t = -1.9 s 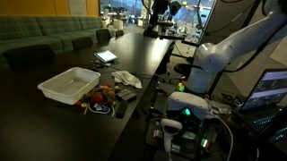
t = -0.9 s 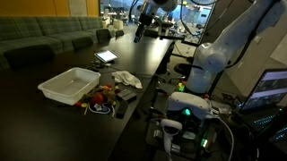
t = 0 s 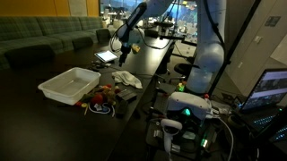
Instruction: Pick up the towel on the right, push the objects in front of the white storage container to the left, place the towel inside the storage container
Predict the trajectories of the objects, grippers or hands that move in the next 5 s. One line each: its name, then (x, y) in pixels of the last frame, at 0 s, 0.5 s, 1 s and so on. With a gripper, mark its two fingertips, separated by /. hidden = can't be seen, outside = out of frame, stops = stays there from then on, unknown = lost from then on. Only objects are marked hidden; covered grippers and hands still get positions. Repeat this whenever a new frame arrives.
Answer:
white towel: (127, 79) (127, 79) (127, 79) (128, 79) (130, 79) (136, 81) (141, 83) (140, 88) (136, 94) (134, 100) (132, 105)
red plush toy: (97, 99) (97, 99) (97, 99) (97, 99) (97, 99) (97, 99) (97, 99) (96, 100) (94, 100) (90, 102) (85, 103)
brown plush animal: (107, 94) (107, 94) (107, 94) (107, 94) (107, 94) (107, 94) (107, 94) (106, 95) (104, 96) (100, 98) (95, 101)
blue toy with white lace: (101, 108) (101, 108) (101, 108) (101, 108) (101, 108) (101, 108) (101, 108) (101, 108) (100, 110) (97, 112) (91, 116)
black eraser block: (122, 109) (122, 109) (122, 109) (122, 109) (122, 109) (122, 109) (122, 109) (121, 111) (120, 114) (118, 118) (117, 122)
gray eraser block: (129, 97) (129, 97) (129, 97) (129, 97) (129, 97) (129, 97) (129, 97) (128, 99) (126, 101) (122, 106) (116, 112)
gray eraser block: (123, 94) (123, 94) (123, 94) (123, 94) (123, 94) (123, 94) (123, 94) (123, 96) (122, 98) (118, 102) (114, 107)
round yellow bead: (113, 103) (113, 103) (113, 103) (113, 103) (113, 103) (113, 103) (113, 103) (113, 104) (113, 105) (110, 108) (104, 113)
gripper: (123, 63)/(120, 66) (124, 69)/(122, 73) (125, 72)/(122, 76) (125, 75)/(122, 79) (125, 77)/(124, 79) (131, 78)/(131, 79) (140, 82)/(140, 82) (141, 88)/(141, 88) (136, 94)/(135, 94) (133, 100)/(133, 100) (130, 105)/(130, 106)

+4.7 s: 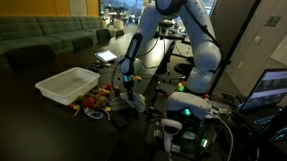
white towel: (134, 102) (131, 107) (126, 115) (118, 120) (117, 111) (123, 90) (123, 85) (121, 84) (120, 83) (119, 85) (118, 87)
red plush toy: (88, 102) (83, 103) (79, 103) stops
brown plush animal: (99, 99) (93, 102) (90, 103) stops
blue toy with white lace: (95, 114) (88, 116) (83, 117) stops
black eraser block: (118, 119) (116, 123) (112, 128) (107, 135) (105, 137) stops
gray eraser block: (120, 108) (114, 114) (106, 121) (97, 130) (95, 131) stops
gray eraser block: (117, 103) (112, 108) (105, 113) (102, 117) stops
round yellow bead: (108, 109) (101, 114) (93, 118) (91, 119) stops
gripper: (132, 102)/(132, 102) (129, 107)/(128, 107) (122, 113)/(122, 113) (112, 118)/(112, 119) (112, 106)/(112, 107) (122, 81)/(121, 81) (119, 71)/(119, 72) (114, 75)/(114, 75) (115, 80)/(114, 81) (113, 83)/(113, 84) (110, 86)/(110, 87)

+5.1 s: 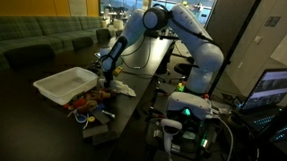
white towel: (117, 88) (117, 92) (112, 99) (108, 101) (103, 100) (99, 100) (104, 92) (109, 88) (111, 89) (111, 90) (110, 92)
red plush toy: (79, 103) (79, 104) (71, 108) (63, 111) (58, 113) (53, 114) stops
brown plush animal: (89, 103) (88, 103) (81, 111) (74, 116) (68, 119) (61, 122) stops
blue toy with white lace: (82, 117) (82, 118) (76, 122) (70, 126) (65, 129) (59, 133) stops
black eraser block: (105, 137) (105, 137) (105, 138) (106, 140) (107, 143) (108, 146) stops
gray eraser block: (95, 131) (95, 131) (96, 132) (96, 134) (97, 137) (97, 140) stops
gray eraser block: (101, 117) (101, 117) (102, 120) (102, 123) (101, 126) (101, 129) stops
round yellow bead: (91, 119) (91, 119) (90, 123) (88, 125) (87, 127) (85, 129) stops
gripper: (110, 87)/(109, 88) (107, 93)/(107, 93) (101, 100)/(100, 101) (94, 109)/(93, 110) (87, 113)/(86, 115) (87, 100)/(86, 101) (98, 82)/(98, 83) (110, 79)/(110, 79) (108, 83)/(107, 84) (102, 86)/(101, 86) (101, 87)/(101, 88)

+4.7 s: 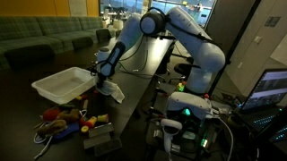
white towel: (110, 90) (110, 93) (110, 97) (109, 99) (106, 101) (103, 102) (100, 103) (95, 106) (96, 105) (102, 99) (104, 96)
red plush toy: (51, 115) (51, 115) (51, 115) (51, 115) (51, 115) (51, 115) (51, 115) (46, 119) (44, 120) stops
brown plush animal: (59, 123) (59, 123) (59, 123) (59, 123) (59, 123) (59, 123) (59, 123) (54, 127) (52, 128) stops
blue toy with white lace: (57, 134) (57, 134) (57, 134) (57, 134) (57, 134) (57, 134) (57, 134) (53, 137) (50, 139) stops
gripper: (101, 86)/(101, 87) (101, 88)/(101, 89) (100, 95)/(99, 96) (98, 98)/(97, 99) (94, 97)/(93, 98) (91, 99)/(90, 99) (87, 101)/(86, 102) (80, 107)/(79, 108) (82, 102)/(81, 103) (96, 91)/(95, 92) (100, 88)/(99, 89)

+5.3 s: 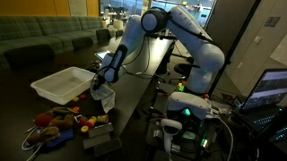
white towel: (104, 95) (102, 96) (99, 100) (94, 105) (90, 109) (83, 106) (79, 90) (76, 73) (67, 61) (64, 72) (62, 84)
gripper: (98, 89)/(97, 89) (93, 91)/(92, 92) (87, 96)/(86, 96) (80, 103)/(79, 104) (71, 108)/(70, 109) (68, 104)/(66, 105) (72, 81)/(71, 82) (71, 63)/(70, 64) (62, 48)/(60, 49) (57, 44)/(56, 44) (63, 52)/(57, 55)

